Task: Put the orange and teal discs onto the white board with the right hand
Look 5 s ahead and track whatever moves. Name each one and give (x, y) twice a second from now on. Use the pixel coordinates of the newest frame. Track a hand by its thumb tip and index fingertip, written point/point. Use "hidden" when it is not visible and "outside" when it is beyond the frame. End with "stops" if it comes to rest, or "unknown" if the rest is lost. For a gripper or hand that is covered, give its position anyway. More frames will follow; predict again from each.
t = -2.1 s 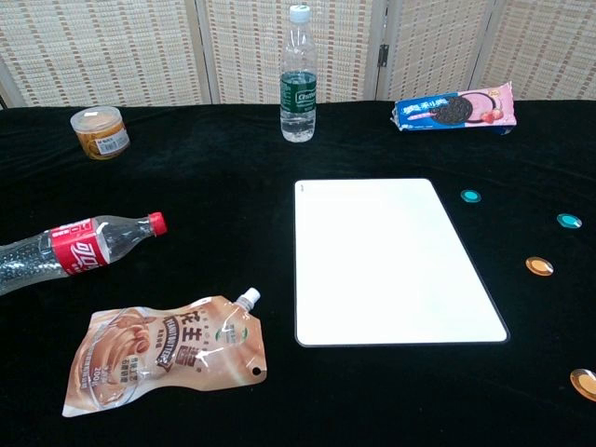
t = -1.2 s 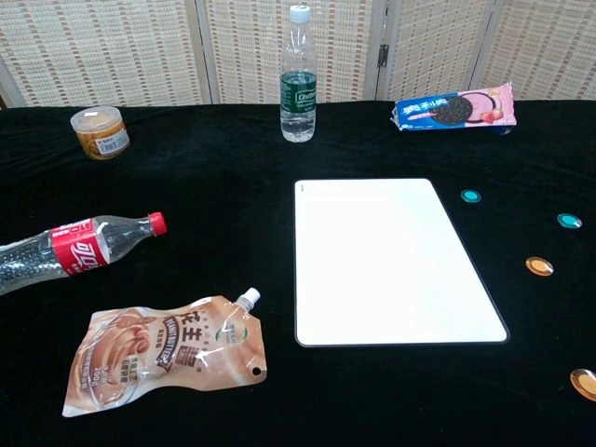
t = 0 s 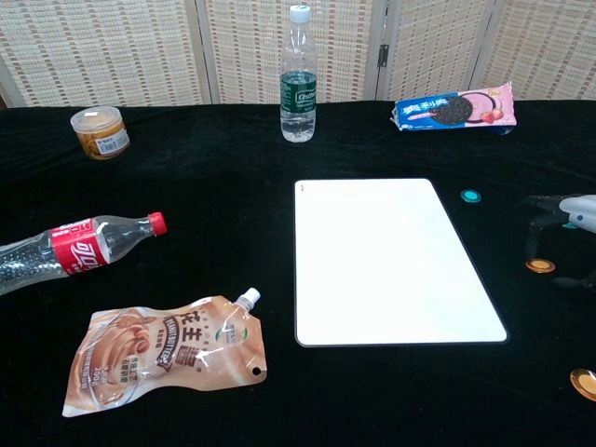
orange disc: (539, 266) (540, 267) (535, 261) (454, 262) (395, 292) (386, 300) stops
orange disc: (586, 385) (586, 385) (586, 385) (586, 385) (586, 385) (586, 385) (586, 385) (586, 385) (586, 384) (588, 381) (516, 314)
right robot hand: (557, 281)/(530, 259) (553, 280)/(530, 257) (547, 273)/(526, 250) (467, 275)/(442, 252) (413, 297)/(372, 266) (485, 294)/(437, 255) (594, 359)/(544, 316) (594, 397)/(563, 364) (594, 402)/(566, 370) (594, 399)/(571, 364) (532, 328)/(500, 301)

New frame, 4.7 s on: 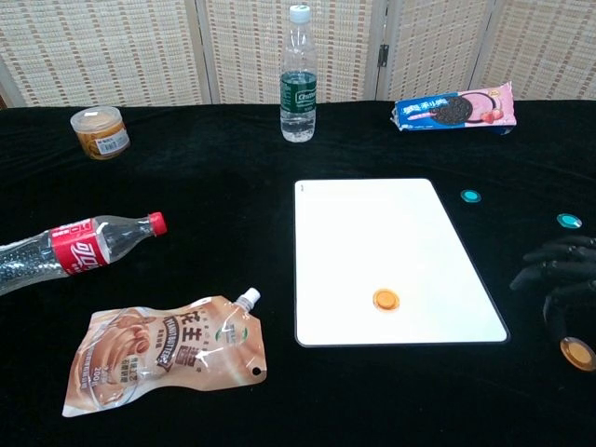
orange disc: (578, 354) (475, 287) (446, 293) (431, 298) stops
teal disc: (470, 196) hidden (470, 196) (470, 196) (470, 196) (470, 196) (470, 196) (470, 196) (469, 196) (461, 194) (412, 209)
right robot hand: (594, 371)/(560, 338) (490, 300)/(461, 276) (461, 306)/(433, 283) (445, 307)/(407, 276) (481, 247)/(442, 212) (500, 205)/(472, 176) (491, 203)/(471, 181) (482, 202)/(467, 186) (478, 204)/(464, 189) (469, 202)/(456, 186) (421, 219)/(405, 201)

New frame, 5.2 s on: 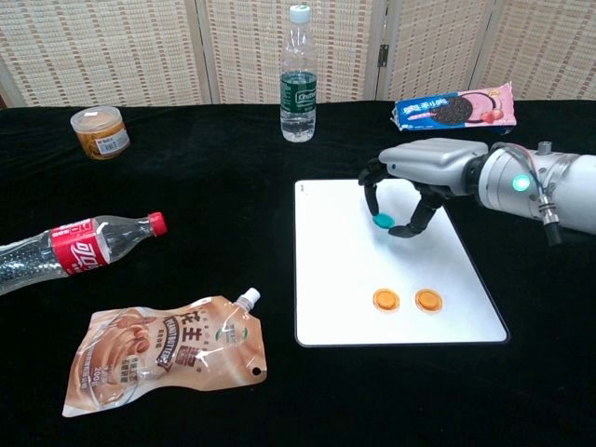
teal disc: (383, 221) (368, 235) (365, 239) (362, 244) stops
teal disc: hidden hidden hidden hidden (569, 221) (569, 221) (569, 221) (568, 219) (478, 212) (406, 234) (399, 237)
right robot hand: (392, 231)/(375, 212) (378, 245)/(360, 226) (384, 237)/(358, 209) (446, 223)/(413, 186) (571, 221)/(548, 196) (582, 227)/(564, 208) (577, 230)/(561, 212) (576, 228)/(561, 210) (486, 223)/(468, 204) (416, 244)/(397, 226) (409, 246)/(391, 228)

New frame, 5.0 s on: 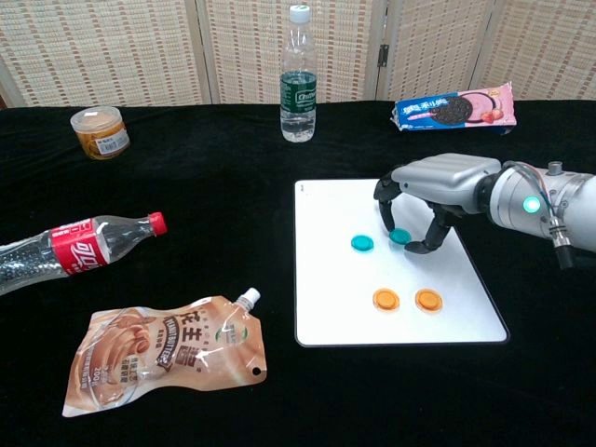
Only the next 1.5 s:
right robot hand: (409, 246)/(391, 228) (422, 229)/(390, 198) (482, 175)/(451, 134) outside

